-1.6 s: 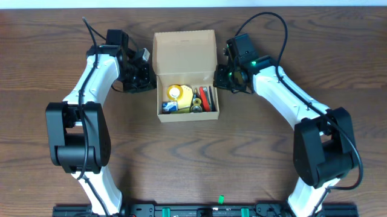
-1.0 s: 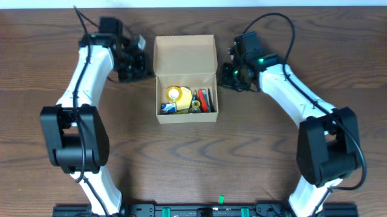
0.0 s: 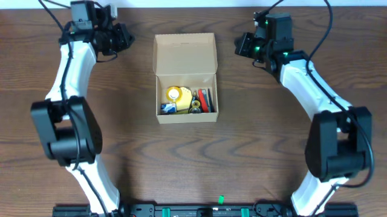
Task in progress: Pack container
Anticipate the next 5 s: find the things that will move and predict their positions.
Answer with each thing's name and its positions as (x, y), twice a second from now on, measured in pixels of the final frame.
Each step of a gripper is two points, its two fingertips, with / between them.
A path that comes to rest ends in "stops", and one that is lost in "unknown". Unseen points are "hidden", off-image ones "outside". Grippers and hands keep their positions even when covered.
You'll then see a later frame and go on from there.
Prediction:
cardboard box with hinged lid: (186, 78) (186, 77) (186, 76) (186, 76) (186, 82) (186, 87) (186, 91) (186, 93) (186, 96) stops
robot's left gripper: (133, 38)/(133, 38) (155, 54)/(155, 54) (160, 53)/(161, 53) (162, 43)/(162, 43) (160, 43)/(160, 43) (159, 53)/(159, 53) (155, 63)/(155, 63) (153, 69)/(153, 69) (154, 69)/(154, 69) (154, 65)/(154, 65) (145, 62)/(146, 62)
robot's right gripper: (235, 40)/(235, 40) (227, 51)/(227, 51) (215, 57)/(215, 57) (208, 42)/(208, 42) (204, 46)/(204, 46) (203, 53)/(203, 53) (204, 60)/(204, 60) (203, 61)/(203, 61) (201, 62)/(201, 62) (208, 26)/(208, 26) (217, 15)/(217, 15)

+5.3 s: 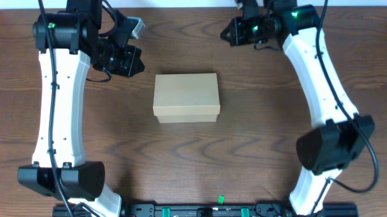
robot's left gripper: (142, 68)/(142, 68) (152, 81)/(152, 81) (164, 95)/(164, 95) (164, 103)/(164, 103) (164, 104)/(164, 104) (164, 109)/(164, 109) (161, 109)/(161, 109) (139, 108)/(163, 122) (137, 110)/(164, 126) (126, 110)/(156, 125) (98, 132)/(133, 138)
robot's right gripper: (221, 37)/(221, 37) (213, 79)/(213, 79) (209, 101)/(209, 101) (211, 103)/(211, 103) (212, 112)/(212, 112) (212, 112)/(212, 112) (219, 98)/(219, 98) (221, 99)/(250, 88) (222, 102)/(254, 90) stops

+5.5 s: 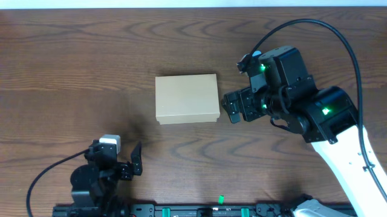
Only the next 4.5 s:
robot's left gripper: (109, 139)/(139, 143) (114, 140)/(143, 143) (126, 138)/(153, 145) stops
robot's right gripper: (222, 102)/(254, 90) (222, 102)/(254, 90) (222, 102)/(254, 90) (222, 102)/(254, 90) (228, 119)/(259, 100) (239, 166)/(264, 144) (232, 164)/(256, 144) stops

